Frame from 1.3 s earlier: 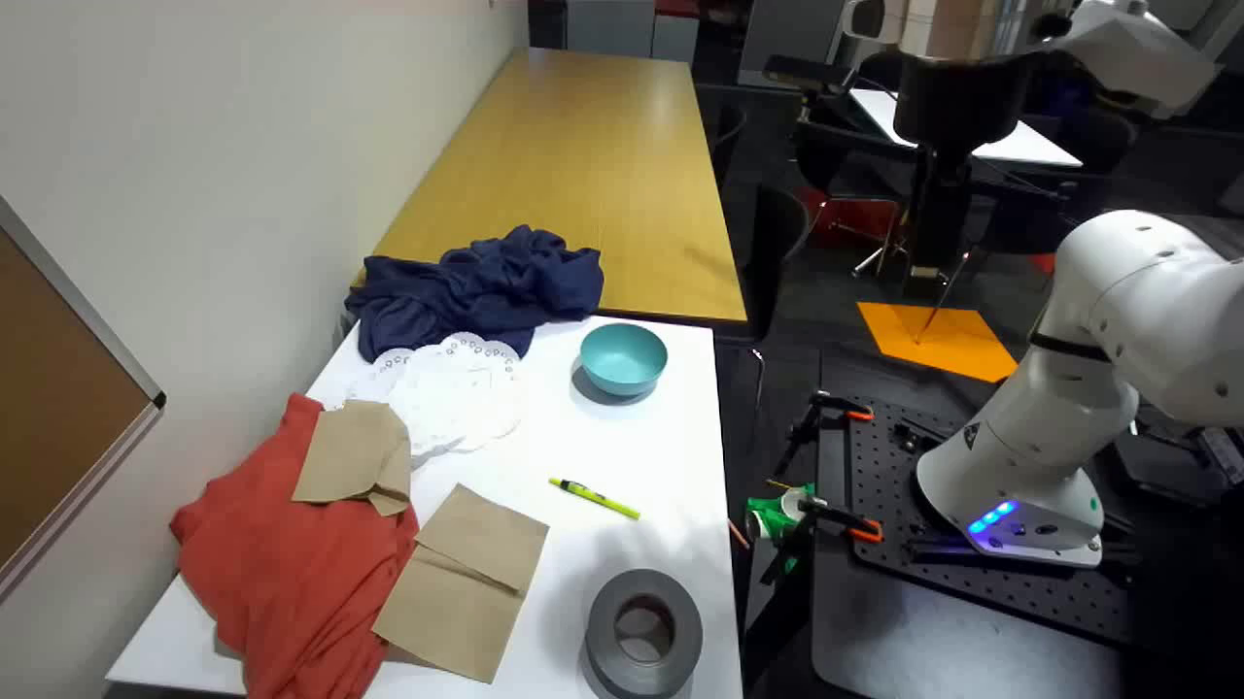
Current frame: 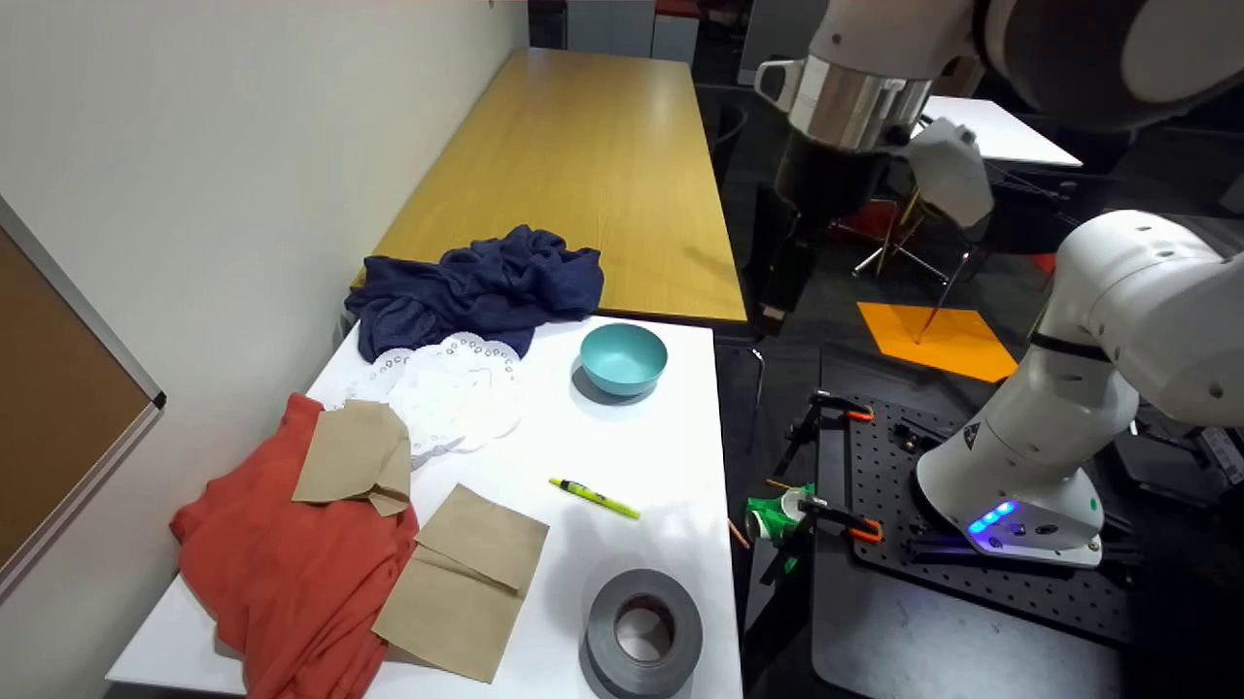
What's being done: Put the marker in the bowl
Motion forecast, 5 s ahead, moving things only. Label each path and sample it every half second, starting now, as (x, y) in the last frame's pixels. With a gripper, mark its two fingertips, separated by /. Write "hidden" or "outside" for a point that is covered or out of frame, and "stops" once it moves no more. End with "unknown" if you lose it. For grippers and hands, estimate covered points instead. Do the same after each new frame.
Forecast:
yellow-green marker: (593, 499) (593, 499) (593, 499) (593, 499) (593, 499) (593, 499) (593, 499) (593, 499) (590, 490) (580, 456) (577, 385)
gripper: (782, 280)/(766, 328) (695, 329)/(674, 375) (650, 371)/(625, 414) (622, 403)/(596, 445) (606, 432)/(580, 474) (606, 447)/(581, 490) (610, 458)/(587, 501) (610, 466)/(587, 508) (602, 481)/(591, 502) (589, 482)/(585, 488) (572, 383)/(567, 388)

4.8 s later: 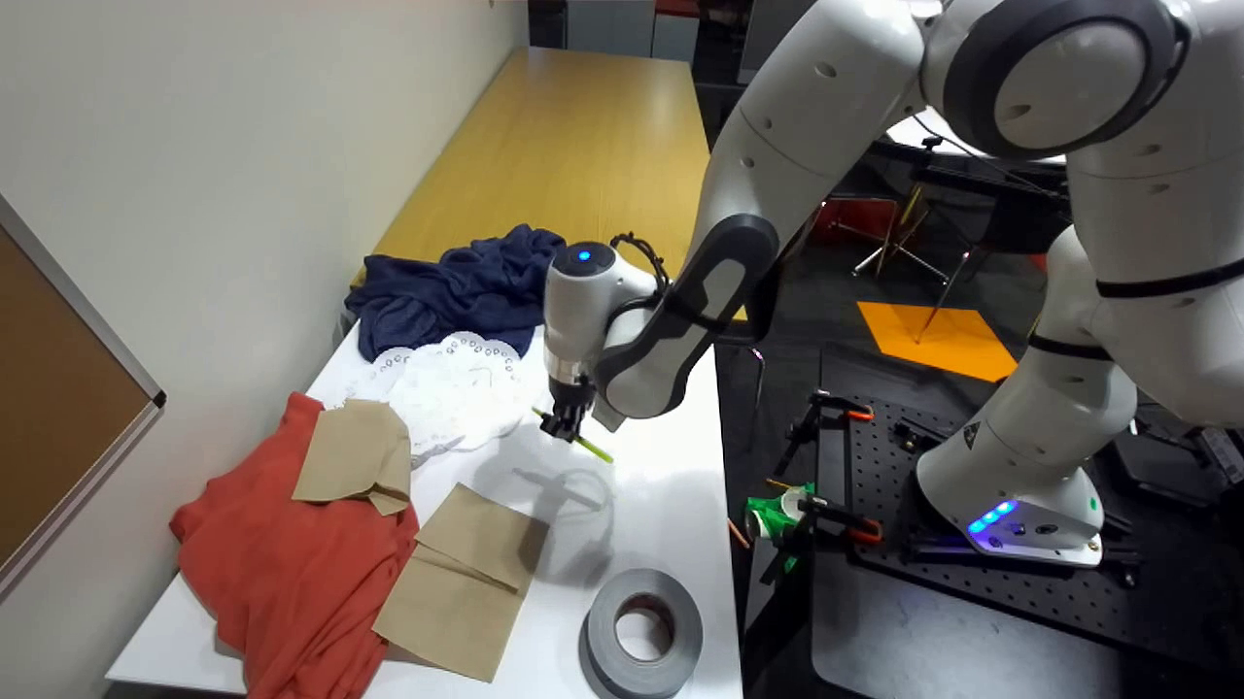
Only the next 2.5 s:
yellow-green marker: (573, 435) (588, 332) (608, 299) (616, 310) (624, 341) (610, 352)
gripper: (573, 433)/(568, 439) (588, 321)/(582, 325) (610, 293)/(603, 296) (618, 305)/(612, 308) (631, 310)/(606, 320) (639, 304)/(598, 320)

